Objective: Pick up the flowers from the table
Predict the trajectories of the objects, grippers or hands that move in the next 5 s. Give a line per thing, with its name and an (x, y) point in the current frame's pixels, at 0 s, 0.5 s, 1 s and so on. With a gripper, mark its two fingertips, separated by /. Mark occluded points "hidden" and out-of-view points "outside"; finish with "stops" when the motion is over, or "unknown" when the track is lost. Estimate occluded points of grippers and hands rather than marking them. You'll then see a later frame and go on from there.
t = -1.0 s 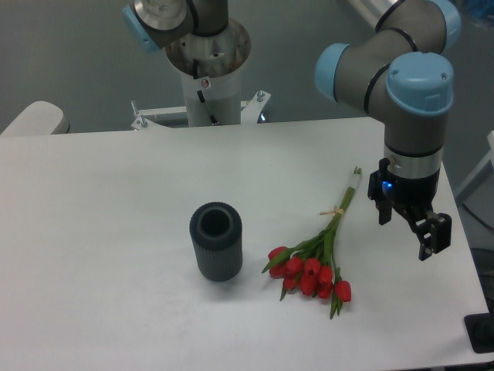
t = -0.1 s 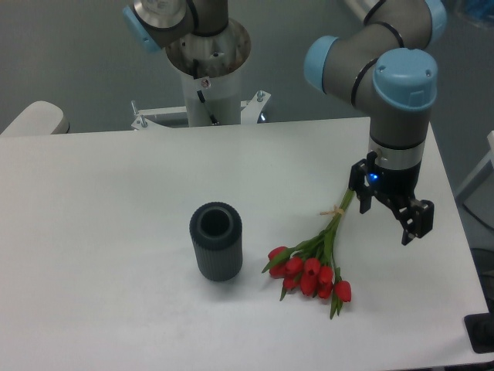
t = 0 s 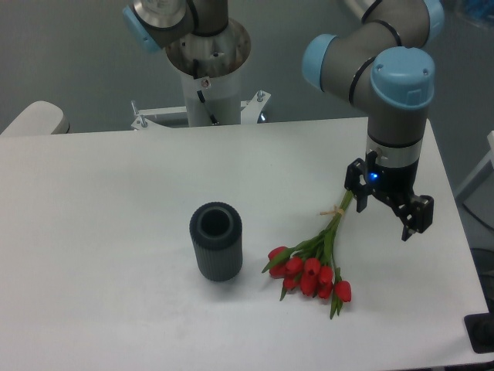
bunch of red tulips: (316, 260) (316, 260) (316, 260) (316, 260) (316, 260) (316, 260) (315, 260) (320, 264) (326, 275) (303, 282) (297, 276)
gripper: (402, 234)/(360, 209) (384, 219)/(338, 207) (357, 222)/(315, 212) (346, 233)/(306, 221) (340, 243)/(302, 228) (339, 249)/(303, 233) (329, 249)/(314, 242) (334, 251)/(321, 246) (343, 265)/(329, 259) (317, 282)/(301, 274) (310, 281)/(294, 272)

